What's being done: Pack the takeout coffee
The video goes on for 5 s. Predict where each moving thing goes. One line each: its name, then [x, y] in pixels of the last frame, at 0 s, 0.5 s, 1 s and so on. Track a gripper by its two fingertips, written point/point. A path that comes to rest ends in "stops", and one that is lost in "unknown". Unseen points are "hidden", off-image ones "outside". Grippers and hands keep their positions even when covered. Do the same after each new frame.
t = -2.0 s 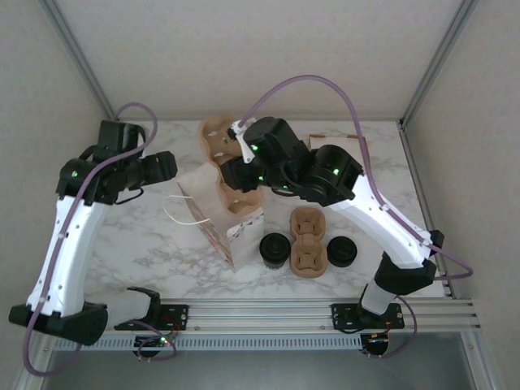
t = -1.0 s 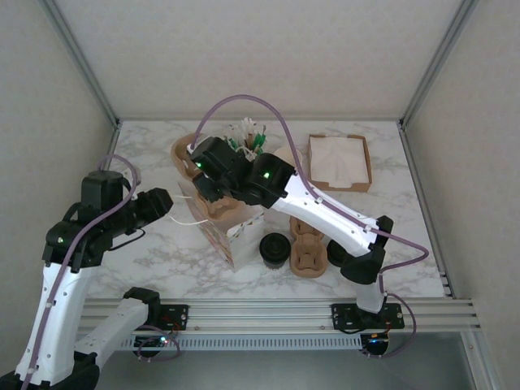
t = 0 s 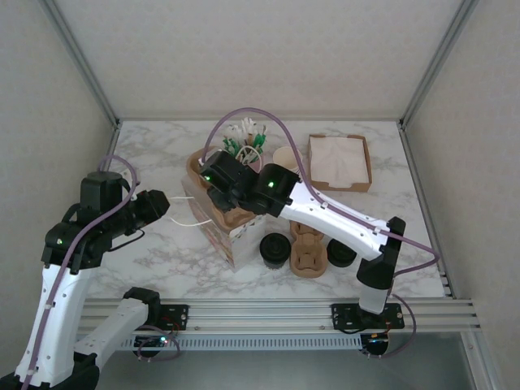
brown pulp cup carrier: [221, 190] [223, 194] [226, 197] [223, 200] [221, 203] [221, 204] [221, 202] [222, 202] [222, 205] [222, 207] [223, 210]
robot's left gripper: [158, 202]/[165, 199] [157, 203]/[166, 198] [151, 186]/[169, 180] [167, 170]/[187, 167] [171, 172]/[190, 170] [175, 179]/[191, 178] [172, 178]/[188, 176] [171, 176]/[189, 172] [173, 176]/[193, 170] [162, 173]/[183, 167] [160, 172]/[180, 167]
robot's right gripper: [218, 191]/[228, 183] [220, 195]/[229, 188] [222, 197]/[231, 190] [220, 201]/[229, 195] [219, 205]/[228, 199] [218, 206]/[227, 199] [218, 206]/[227, 200] [219, 208]/[228, 202] [220, 209]/[229, 203] [221, 212]/[230, 206] [221, 218]/[229, 212]

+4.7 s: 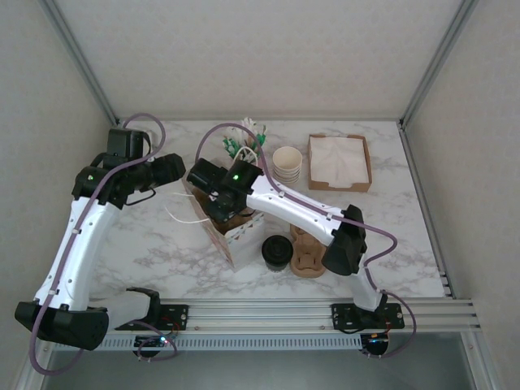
brown pulp cup carrier: [223, 208] [224, 212] [225, 215] hidden hidden hidden hidden hidden [230, 222] stops
robot's right gripper: [221, 214]/[229, 208] [222, 218]/[231, 212] [223, 222]/[231, 217] [227, 229]/[235, 224] [228, 233]/[236, 228] [228, 234]/[237, 229] [226, 234]/[238, 227] [218, 227]/[238, 217] [214, 218]/[238, 207] [208, 202]/[235, 191] [212, 185]/[240, 174]

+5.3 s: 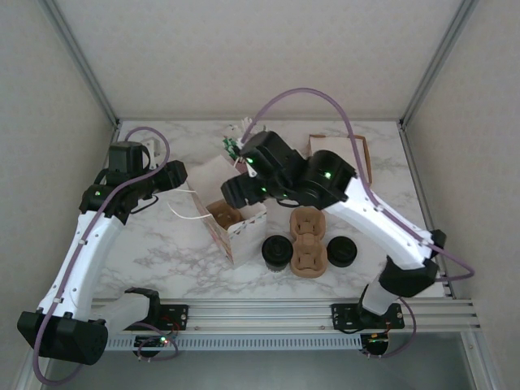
patterned paper bag: [226, 210] [226, 210] [226, 210] [226, 210] [226, 210] [225, 210] [226, 210] [227, 210] [229, 210] [230, 214] [231, 221]
black lidded coffee cup: [277, 253] [277, 253] [277, 253] [277, 253] [277, 253] [276, 252] [276, 251] [276, 249] [276, 247] [266, 230] [252, 209]
robot's left gripper: [165, 174]/[184, 170] [164, 175]/[184, 170] [164, 175]/[184, 170] [164, 175]/[184, 170] [164, 175]/[184, 170] [164, 175]/[184, 170] [164, 175]/[184, 170] [165, 175]/[185, 170] [167, 175]/[187, 169] [180, 177]/[194, 172] [190, 190]/[203, 185]
robot's right gripper: [230, 190]/[257, 177] [274, 226]/[301, 216] [272, 254]/[297, 248] [267, 253]/[291, 248] [266, 252]/[290, 247] [265, 251]/[290, 245] [265, 251]/[289, 245] [268, 251]/[288, 246] [271, 249]/[292, 241] [274, 226]/[294, 216] [261, 207]/[281, 195]

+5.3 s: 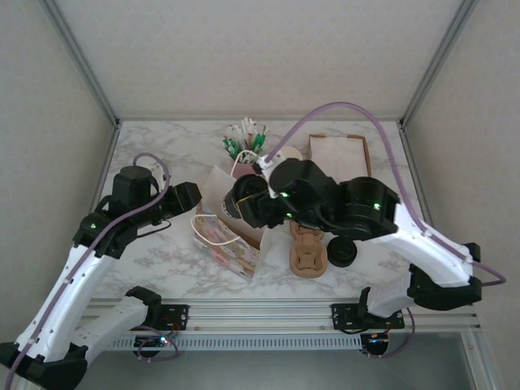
patterned paper bag: [232, 224] [227, 227] [223, 229] stops
black lidded coffee cup: [245, 197] [231, 204] [217, 212] [215, 218] [217, 222] [217, 224] [214, 224] [215, 224] [217, 226] stops
robot's left gripper: [188, 196]/[201, 191] [167, 204]/[186, 198] [151, 186]/[170, 180] [156, 185]/[171, 179] [160, 193]/[172, 186] [162, 199]/[175, 192] stops
robot's right gripper: [245, 202]/[266, 189] [214, 204]/[233, 189] [209, 213]/[224, 197] [210, 218]/[224, 201] [214, 227]/[227, 211] [212, 228]/[225, 212] [206, 226]/[219, 210] [208, 233]/[221, 218] [208, 235]/[221, 221] [209, 237]/[222, 223] [210, 238]/[224, 224]

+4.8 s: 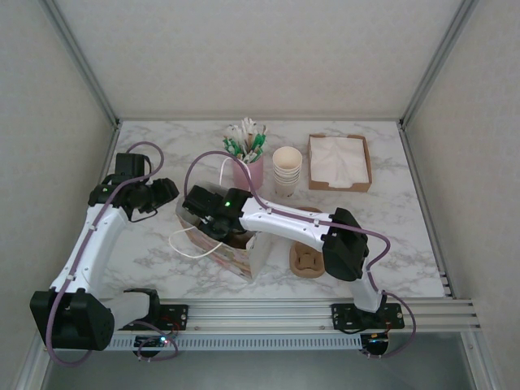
patterned paper bag: [224, 231] [223, 232] [223, 233] [222, 234] [222, 234] [223, 235] [228, 237] [232, 238] stops
black lidded coffee cup: [216, 228] [215, 230] [214, 231] [214, 232] [214, 232] [215, 232] [219, 233] [223, 235] stops
robot's right gripper: [209, 237]/[223, 223] [210, 239]/[224, 226] [209, 239]/[224, 226] [210, 237]/[225, 225] [209, 235]/[225, 224] [209, 236]/[227, 224] [212, 240]/[233, 225] [216, 240]/[240, 224] [211, 230]/[238, 213] [218, 224]/[241, 210] [227, 221]/[244, 210]

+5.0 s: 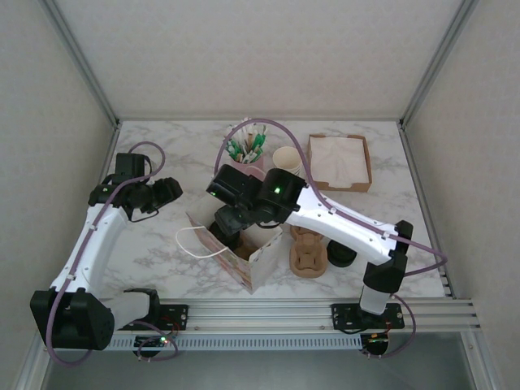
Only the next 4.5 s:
robot's right gripper: [227, 221]/[244, 210] [235, 215]/[251, 205] [262, 185]/[277, 178] [284, 140]/[300, 138] [260, 137]/[270, 136] [236, 146]/[244, 144] [235, 149]/[242, 147] stops

